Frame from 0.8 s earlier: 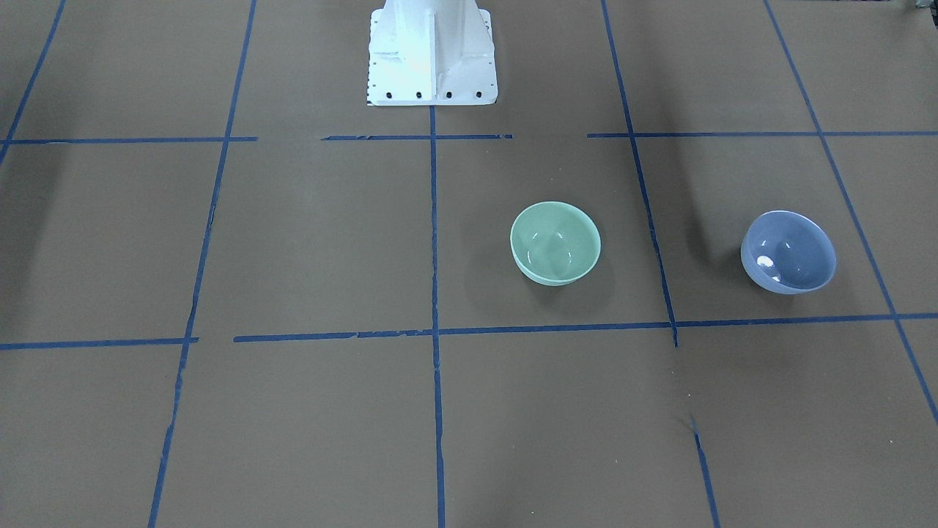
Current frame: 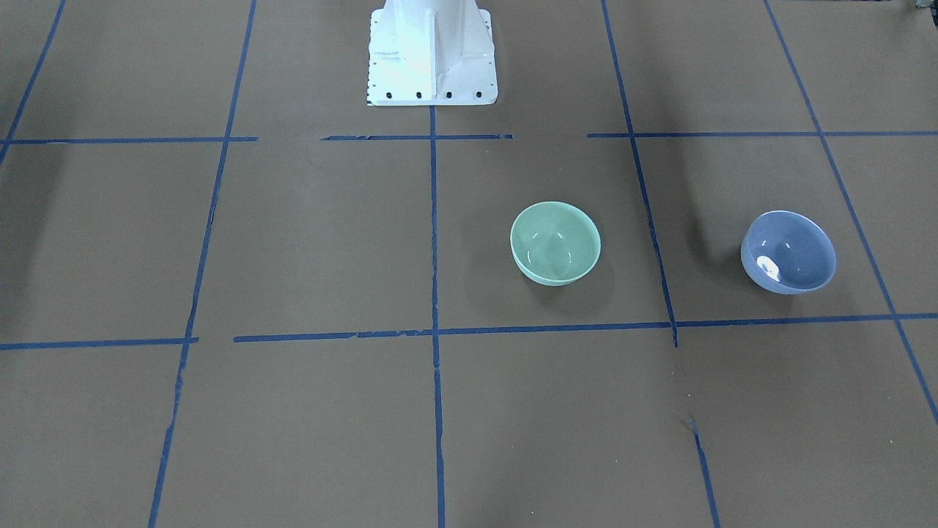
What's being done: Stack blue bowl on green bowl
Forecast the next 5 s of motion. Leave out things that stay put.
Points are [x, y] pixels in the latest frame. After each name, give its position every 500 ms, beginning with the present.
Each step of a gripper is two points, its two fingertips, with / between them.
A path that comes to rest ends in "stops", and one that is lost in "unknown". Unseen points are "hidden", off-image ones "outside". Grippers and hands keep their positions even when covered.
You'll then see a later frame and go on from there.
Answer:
blue bowl: [788, 252] [788, 252] [788, 252] [788, 252] [788, 252] [787, 251] [779, 245] [758, 235] [698, 210] [612, 215] [557, 226]
robot's left gripper: outside outside [915, 215]/[865, 210] [866, 244]/[820, 243] [839, 250]/[811, 251] [824, 250]/[811, 251] [817, 249]/[815, 249] [804, 216]/[801, 216] [708, 194]/[705, 195] [599, 200]/[597, 200] [591, 215]/[589, 215]

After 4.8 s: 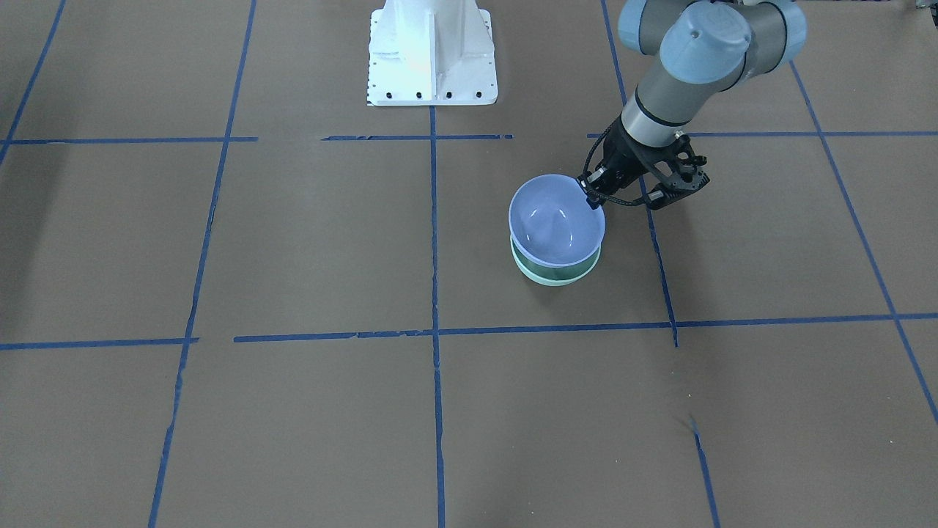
robot's left gripper: [591, 205]/[589, 206] [590, 224]/[588, 225] [592, 227]/[590, 228] [592, 221]/[582, 226] [633, 203]/[589, 218] [779, 211]/[726, 214] outside/[900, 182] outside outside outside outside

